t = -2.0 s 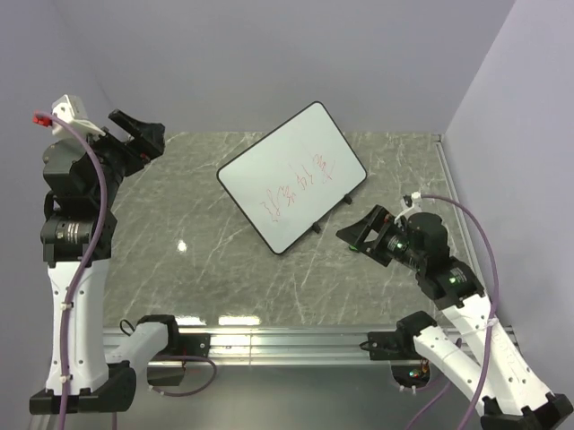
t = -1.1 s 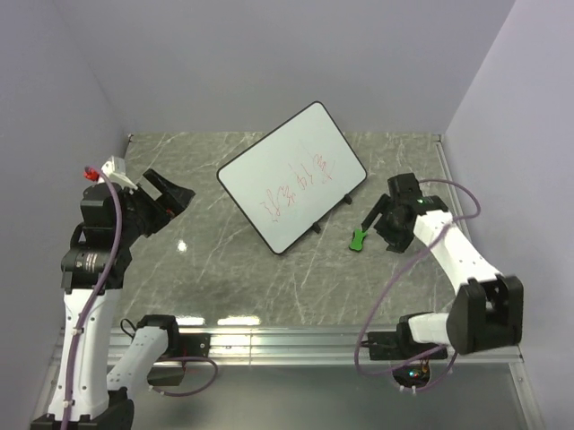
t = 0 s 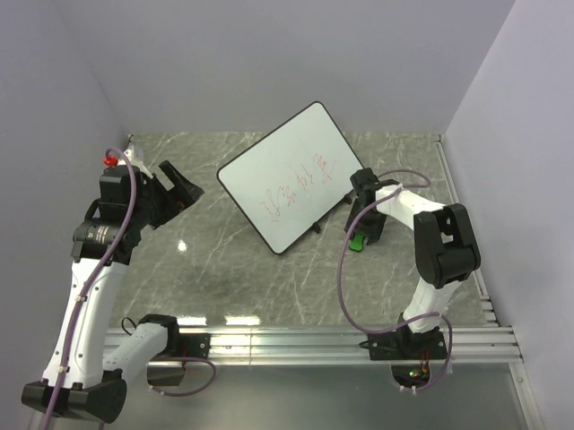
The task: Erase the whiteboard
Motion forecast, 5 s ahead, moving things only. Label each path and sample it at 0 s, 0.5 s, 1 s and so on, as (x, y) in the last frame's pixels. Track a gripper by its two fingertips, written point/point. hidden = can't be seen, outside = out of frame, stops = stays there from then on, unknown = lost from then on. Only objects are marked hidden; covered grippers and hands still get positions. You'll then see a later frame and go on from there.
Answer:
green bone-shaped eraser: (358, 239) (357, 234) (334, 143) (314, 147) (307, 138) (305, 139) (312, 161) (320, 188) (311, 189) (301, 189) (296, 202)
robot's left gripper: (176, 207)/(201, 189) (173, 207)/(197, 189) (181, 193)/(206, 178) (210, 183)/(231, 173) (233, 176)/(239, 173) (237, 173)/(241, 171) (245, 169)/(249, 168) (244, 171)/(249, 170) (245, 171)/(249, 170) (245, 175)/(250, 174) (245, 176)/(250, 175)
robot's right gripper: (352, 237)/(368, 242) (355, 240)/(363, 242) (331, 139)/(337, 143) (310, 151)/(316, 155) (301, 136)/(306, 140) (302, 128)/(307, 133) (303, 140)/(309, 144) (316, 187)/(322, 191) (303, 189)/(310, 192) (273, 153)/(280, 156) (296, 209)/(302, 212)

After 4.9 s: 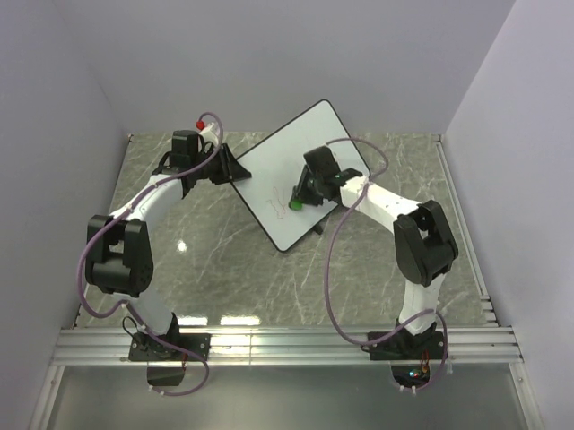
green bone-shaped eraser: (297, 200) (295, 209) (273, 197) (268, 194) (276, 207) (292, 230) (300, 235) (285, 188) (281, 184) (293, 216) (279, 193)
robot's right gripper: (294, 198)/(300, 201) (295, 216)/(302, 218) (265, 193)/(273, 195) (266, 195)/(273, 198) (273, 204)/(278, 207) (294, 235)/(300, 238) (298, 237)/(305, 240) (280, 183)/(286, 186) (278, 182)/(283, 186) (291, 218)/(297, 222) (274, 187)/(280, 191)

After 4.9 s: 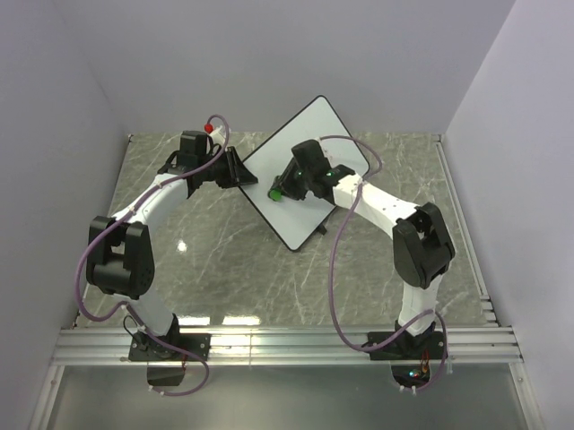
green bone-shaped eraser: (277, 189) (295, 225) (299, 219) (304, 212) (306, 203) (305, 173) (283, 193) (290, 184) (305, 161) (316, 170) (305, 195)
robot's left gripper: (253, 182)/(257, 180) (253, 182)/(257, 181) (254, 181)/(257, 180) (255, 187)/(259, 186) (255, 187)/(259, 186) (255, 188)/(259, 187) (255, 189)/(259, 188) (255, 190)/(258, 188) (255, 191)/(259, 190) (258, 196)/(261, 195) (247, 195)/(251, 194)
robot's right gripper: (274, 187)/(280, 191) (292, 223)/(297, 226) (297, 209)/(303, 212) (298, 164)/(303, 169) (305, 208)/(310, 212) (300, 159)/(305, 164) (276, 198)/(282, 202) (278, 193)/(284, 197) (308, 155)/(313, 160) (312, 165)/(317, 169) (297, 203)/(302, 207)

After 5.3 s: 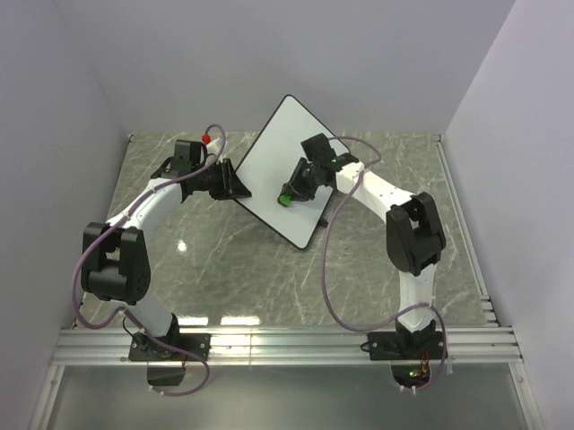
green bone-shaped eraser: (286, 195) (300, 188) (298, 190) (298, 180) (319, 157) (306, 146) (295, 138) (300, 140) (314, 146) (299, 135) (323, 156)
robot's right gripper: (282, 194)/(288, 198) (309, 176)/(314, 180) (287, 190)/(293, 194) (289, 181)/(294, 185) (317, 155)/(321, 160) (308, 159)/(312, 164) (281, 124)/(284, 130) (319, 160)/(323, 165) (313, 146)/(317, 152) (283, 124)/(286, 130) (324, 154)/(328, 159)

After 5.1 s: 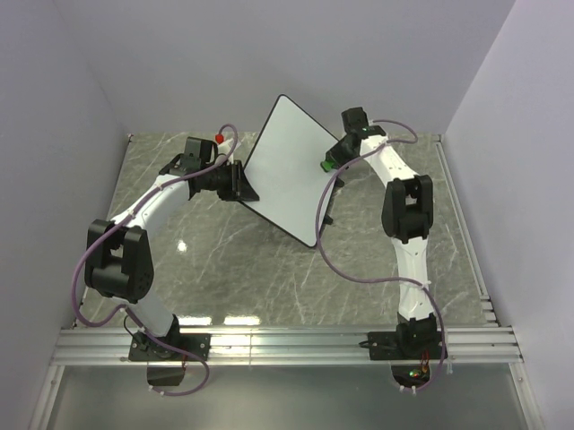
green bone-shaped eraser: (330, 162) (314, 143) (302, 128) (323, 139) (324, 149) (302, 161) (310, 160) (317, 159) (314, 173) (300, 200) (350, 204)
robot's right gripper: (327, 162)/(331, 167) (308, 136)/(312, 141) (297, 124)/(300, 130) (325, 139)/(328, 145) (321, 148)/(325, 154) (295, 161)/(300, 165) (294, 177)/(300, 181) (326, 160)/(330, 165) (303, 175)/(309, 179) (295, 200)/(300, 203) (351, 202)/(357, 206)

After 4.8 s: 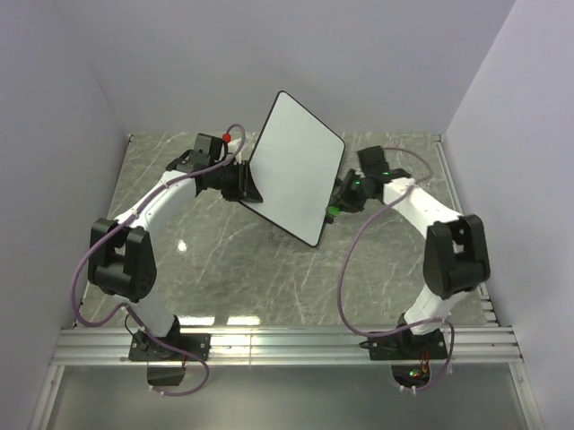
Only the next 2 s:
green bone-shaped eraser: (335, 205) (362, 223) (362, 247) (357, 247) (357, 247)
robot's left gripper: (256, 200)/(262, 199) (249, 194)/(260, 193) (237, 180)/(263, 178) (199, 171)/(230, 161) (173, 206)/(203, 191)
robot's right gripper: (331, 204)/(337, 208) (363, 216)/(369, 219) (355, 239)/(381, 252) (366, 185)/(392, 198) (379, 187)/(398, 194)

